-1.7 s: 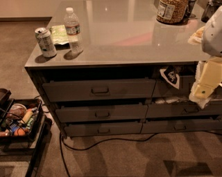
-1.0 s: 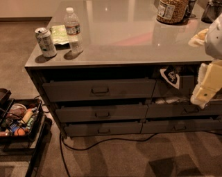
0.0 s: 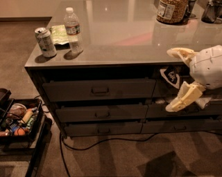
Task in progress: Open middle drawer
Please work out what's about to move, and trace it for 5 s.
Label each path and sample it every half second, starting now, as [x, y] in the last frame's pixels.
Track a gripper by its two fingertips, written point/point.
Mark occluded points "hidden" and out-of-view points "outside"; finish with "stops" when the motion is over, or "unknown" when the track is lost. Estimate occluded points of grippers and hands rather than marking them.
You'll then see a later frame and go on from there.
robot gripper with yellow fingers: [168, 52]/[167, 109] [159, 53]/[160, 110] [150, 53]/[153, 110] [142, 58]/[146, 114] [140, 68]/[141, 121] [139, 77]/[137, 126] [135, 81]/[133, 127] [130, 89]/[130, 131] [127, 100]/[126, 139] [125, 101]/[125, 139] [123, 105]/[122, 140]

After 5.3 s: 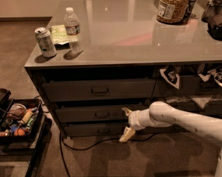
robot gripper with yellow fingers: [122, 109]/[120, 141] [123, 108]/[123, 140] [123, 107]/[125, 139] [125, 107]/[127, 139] [124, 106]/[126, 138] [125, 105]/[126, 136] [125, 105]/[125, 135] [122, 103]/[122, 132] [122, 101]/[122, 130] stops

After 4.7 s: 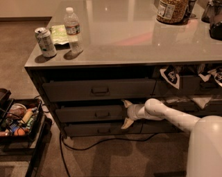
robot gripper with yellow fingers: [122, 100]/[122, 128] [121, 101]/[122, 128] [121, 102]/[121, 125] [120, 103]/[119, 121] [120, 103]/[119, 118] [120, 104]/[119, 116] [119, 105]/[119, 115] [119, 105]/[119, 114] [119, 106]/[119, 115] [119, 107]/[119, 115] [119, 109]/[119, 116]

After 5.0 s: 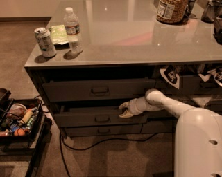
robot gripper with yellow fingers: [119, 109]/[119, 116] [119, 109]/[119, 116] [119, 111]/[120, 117] [120, 115]/[120, 118] [120, 119]/[121, 121] [121, 127]/[122, 128] [121, 127]/[122, 129] [122, 124]/[122, 128] [124, 115]/[125, 129] [127, 106]/[127, 129] [126, 109]/[127, 124]

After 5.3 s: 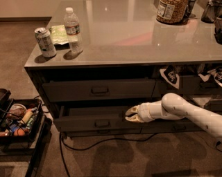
robot gripper with yellow fingers: [126, 114]/[126, 118] [125, 115]/[125, 117] [124, 114]/[124, 116] [123, 113]/[123, 115] [122, 112]/[123, 113] [122, 111]/[122, 113] [121, 110]/[121, 112] [121, 109]/[121, 110] [119, 108]/[119, 110] [118, 111]/[118, 113] [117, 114]/[118, 116]

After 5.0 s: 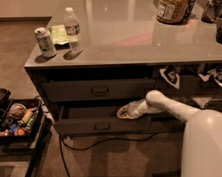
dark gray drawer with metal handle: [101, 119] [101, 122] [101, 124] [102, 126] [102, 128] stops
robot gripper with yellow fingers: [117, 114]/[118, 116] [116, 119]/[117, 121] [117, 124]/[118, 126] [119, 130]/[120, 132] [123, 136]/[124, 138] [124, 135]/[126, 137] [123, 129]/[125, 131] [122, 124]/[123, 126] [122, 122]/[122, 124] [122, 125]/[122, 127] [121, 130]/[122, 131]

